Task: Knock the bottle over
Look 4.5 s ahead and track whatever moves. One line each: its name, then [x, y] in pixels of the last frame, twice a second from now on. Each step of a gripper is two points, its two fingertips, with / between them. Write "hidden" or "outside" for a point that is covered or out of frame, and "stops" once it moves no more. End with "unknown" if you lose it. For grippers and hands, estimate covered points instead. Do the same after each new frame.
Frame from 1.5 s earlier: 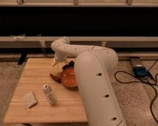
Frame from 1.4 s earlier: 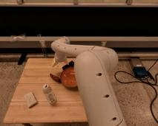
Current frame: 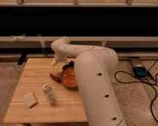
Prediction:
small white bottle: [50, 95] [50, 95] [50, 95] [50, 95] [50, 95] [50, 95] [50, 95] [50, 95] [50, 94] [53, 91]
robot's right gripper: [53, 67]/[67, 65] [53, 67]/[67, 65] [53, 68]/[67, 65] [51, 71]/[65, 67] [46, 78]/[63, 72] [42, 82]/[60, 74] [39, 86]/[56, 76] [39, 91]/[56, 80] [41, 94]/[57, 83] [47, 87]/[64, 79]

